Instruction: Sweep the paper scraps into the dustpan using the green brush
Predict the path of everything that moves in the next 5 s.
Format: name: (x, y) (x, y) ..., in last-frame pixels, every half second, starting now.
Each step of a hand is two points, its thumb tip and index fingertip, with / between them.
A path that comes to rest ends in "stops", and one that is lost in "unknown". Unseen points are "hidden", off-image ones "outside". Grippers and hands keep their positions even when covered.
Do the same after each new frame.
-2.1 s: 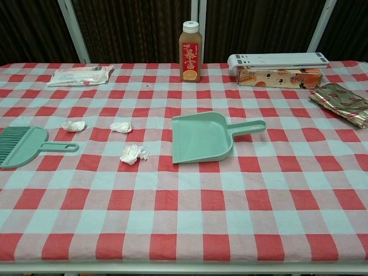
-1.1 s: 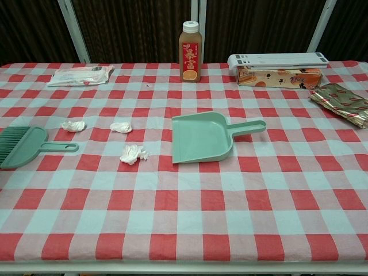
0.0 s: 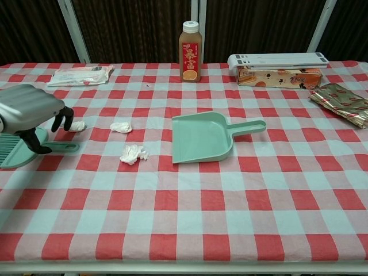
green hand brush: (29, 147) (29, 147) (29, 147) (30, 148) (30, 132) (21, 110) (18, 109) (17, 109) (16, 109) (24, 106) (45, 106)
left robot hand: (51, 151)/(67, 129) (55, 153)/(67, 138) (54, 154)/(66, 141) (57, 154)/(66, 142) (57, 129)/(66, 116) (44, 104)/(50, 90) (39, 103)/(45, 88) (38, 103)/(44, 88) (38, 103)/(43, 87) (46, 97)/(51, 82) (67, 95)/(71, 82)
right robot hand: outside outside outside outside outside (308, 125)/(281, 94) (266, 132)/(247, 115) (252, 134)/(237, 121) (248, 135)/(235, 123) (246, 130)/(235, 117) (243, 127)/(231, 115)

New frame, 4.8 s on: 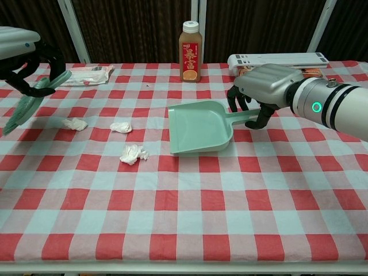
green hand brush: (32, 102) (63, 112) (91, 117) (122, 119) (148, 122) (125, 116) (131, 118) (139, 120) (138, 126) (152, 132) (173, 125)
green dustpan: (207, 125) (201, 138) (191, 138) (187, 135) (182, 135) (183, 138) (184, 141) (187, 141) (189, 141) (184, 141) (182, 139)
small crumpled paper scrap: (75, 124) (75, 124) (91, 122) (120, 127) (146, 133) (154, 137) (155, 139) (157, 141) (159, 141) (164, 142) (176, 139)
small crumpled paper scrap: (121, 127) (121, 127) (121, 127) (135, 127) (158, 129) (167, 133) (169, 136) (171, 137) (173, 138) (175, 137) (184, 131)
large crumpled paper scrap: (133, 154) (133, 154) (133, 154) (133, 154) (139, 156) (141, 156) (140, 156) (139, 157) (139, 158) (152, 157) (175, 155)
left robot hand: (55, 91)/(59, 78) (85, 100)/(88, 89) (110, 104)/(114, 92) (140, 105)/(144, 93) (165, 103)/(169, 92) (140, 97)/(145, 86) (146, 99)/(149, 88) (155, 102)/(156, 91) (154, 109)/(154, 97) (169, 113)/(168, 102) (191, 103)/(189, 93)
right robot hand: (246, 124)/(235, 111) (239, 132)/(227, 121) (229, 133)/(218, 122) (224, 131)/(213, 120) (218, 132)/(208, 121) (220, 134)/(208, 123) (221, 136)/(209, 125) (224, 135)/(211, 124) (226, 132)/(213, 122) (222, 133)/(209, 122) (221, 132)/(208, 120)

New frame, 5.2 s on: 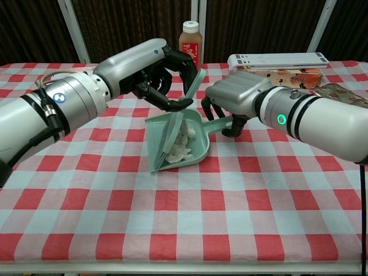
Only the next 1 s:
green hand brush: (175, 122) (139, 95) (72, 116)
green dustpan: (185, 137) (198, 132) (201, 135)
small crumpled paper scrap: (179, 139) (191, 133) (193, 135)
small crumpled paper scrap: (187, 130) (200, 124) (194, 123)
large crumpled paper scrap: (178, 153) (190, 148) (187, 146)
left robot hand: (193, 101)/(191, 90) (152, 74)/(151, 63) (94, 106)/(98, 93)
right robot hand: (223, 132)/(211, 120) (236, 132)/(226, 119) (258, 131)/(227, 86)

